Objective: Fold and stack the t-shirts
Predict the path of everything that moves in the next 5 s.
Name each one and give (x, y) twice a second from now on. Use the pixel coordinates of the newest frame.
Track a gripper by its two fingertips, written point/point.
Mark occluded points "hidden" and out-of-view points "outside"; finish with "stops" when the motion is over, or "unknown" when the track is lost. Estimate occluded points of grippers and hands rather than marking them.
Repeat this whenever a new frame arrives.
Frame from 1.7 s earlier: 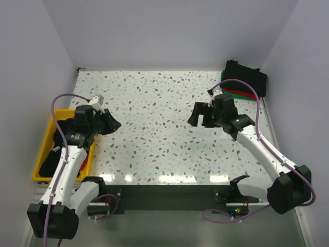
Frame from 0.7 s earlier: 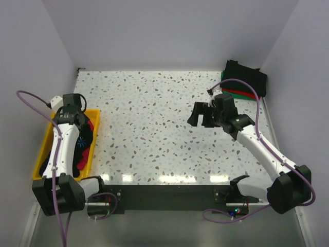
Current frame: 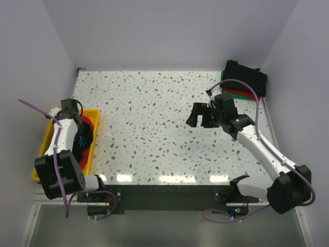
black t-shirt with blue star: (69, 144) (67, 131) (82, 122) (114, 125) (147, 135) (152, 137) (152, 136) (152, 136) (152, 136) (152, 135) (155, 134)
robot's left gripper: (75, 138)/(75, 138) (63, 109)/(63, 109) (88, 58)/(88, 58) (164, 80)/(164, 80) (176, 107)/(183, 108) (131, 129)/(139, 126) (126, 134)/(133, 131) (129, 138)/(137, 135) (147, 157)/(151, 157) (150, 156)/(158, 157) (147, 154)/(147, 154)
robot's right gripper: (187, 122)/(202, 122) (186, 122)/(201, 122) (185, 116)/(200, 117) (187, 114)/(202, 114) (191, 121)/(206, 122) (192, 125)/(208, 127) (193, 126)/(209, 128) (195, 134)/(211, 136) (194, 133)/(209, 135) (195, 132)/(211, 134) (197, 133)/(213, 135)

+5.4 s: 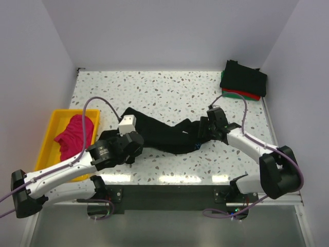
black t-shirt with blue star: (157, 134) (155, 125) (159, 114) (167, 108) (130, 106) (113, 117) (134, 102) (149, 94) (146, 95) (141, 99) (132, 105)
robot's left gripper: (139, 144)/(139, 144) (123, 124)/(123, 124) (109, 101)/(109, 101) (97, 85)/(97, 85) (62, 62)/(62, 62) (127, 54)/(127, 54) (134, 48)/(134, 48) (138, 42)/(138, 42) (137, 46)/(137, 46) (110, 50)/(110, 50) (86, 26)/(86, 26)
robot's right gripper: (199, 134)/(208, 135) (204, 107)/(204, 107) (221, 84)/(221, 84) (238, 68)/(238, 68) (234, 73)/(234, 73) (206, 100)/(208, 100) (181, 115)/(188, 115) (157, 127)/(170, 122) (158, 134)/(164, 132) (179, 111)/(179, 111) (200, 93)/(200, 93)

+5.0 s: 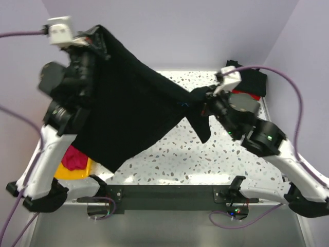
black t-shirt with blue star: (131, 105) (167, 116) (168, 117) (169, 117) (169, 117) (170, 117) (171, 115) (170, 118) (170, 118) (172, 113) (171, 111)
robot's left gripper: (101, 25)/(101, 25) (158, 68)/(170, 68) (125, 105)/(133, 101) (117, 153)/(126, 149) (118, 161)/(126, 156) (118, 142)/(118, 142) (100, 112)/(100, 112) (107, 111)/(107, 111) (108, 111)/(108, 111) (107, 110)/(107, 110) (93, 96)/(93, 96)
robot's right gripper: (196, 93)/(196, 93) (208, 117)/(208, 117) (210, 117)/(210, 117) (209, 113)/(209, 113) (208, 113)/(209, 113) (209, 117)/(209, 117) (212, 114)/(216, 115) (207, 139)/(217, 142) (205, 142)/(216, 148) (211, 128)/(211, 128) (230, 102)/(230, 102)

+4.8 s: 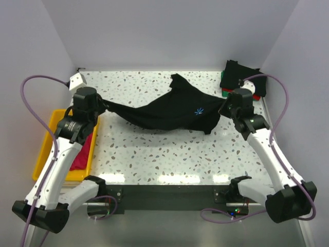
black t-shirt with blue star: (174, 108) (167, 116) (167, 69) (177, 102) (181, 117) (181, 118) (180, 120) (177, 119) (172, 114) (167, 108) (169, 114)
robot's left gripper: (101, 101)/(101, 101) (93, 80)/(93, 80) (86, 38)/(86, 38) (113, 106)/(113, 106) (118, 124)/(118, 124) (115, 128)/(115, 128) (110, 129)/(110, 129) (102, 137)/(102, 137) (99, 137)/(99, 137) (92, 107)/(92, 107) (100, 131)/(100, 131)
robot's right gripper: (221, 106)/(221, 106) (227, 86)/(227, 86) (238, 34)/(238, 34) (215, 90)/(229, 94) (212, 131)/(226, 136) (218, 146)/(230, 154) (220, 152)/(229, 159) (222, 153)/(222, 153) (225, 143)/(225, 143) (232, 115)/(232, 115) (230, 143)/(230, 143)

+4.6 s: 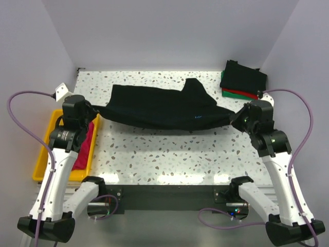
black t-shirt with blue star: (166, 108) (169, 115) (172, 123) (172, 123) stops
robot's left gripper: (91, 108)/(91, 108) (101, 131)/(101, 131) (110, 134)/(111, 133) (106, 132)/(107, 131) (102, 130)/(102, 130) (102, 127)/(107, 123) (99, 128)/(110, 118) (101, 129)/(112, 119) stops
robot's right gripper: (232, 117)/(232, 117) (229, 144)/(229, 144) (219, 141)/(220, 141) (224, 134)/(224, 134) (225, 132)/(225, 132) (221, 130)/(225, 133) (219, 129)/(229, 137) (216, 149)/(227, 157) (215, 163)/(224, 171) (215, 160)/(218, 161) (216, 149)/(216, 149)

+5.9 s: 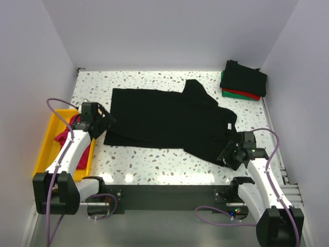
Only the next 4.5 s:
robot's left gripper: (103, 131)/(114, 121) (104, 132)/(115, 121) (105, 127)/(116, 117) (107, 121)/(118, 111) (107, 120)/(118, 110) (108, 120)/(119, 110) (111, 123)/(121, 115) (125, 128)/(125, 128) (133, 134)/(133, 134) (137, 129)/(137, 129)
robot's right gripper: (217, 159)/(224, 165) (218, 159)/(218, 159) (213, 126)/(213, 126) (207, 110)/(207, 110) (213, 105)/(213, 105) (212, 109)/(212, 110) (212, 109)/(213, 109) (213, 101)/(215, 107) (204, 103)/(208, 107) (197, 110)/(203, 114)

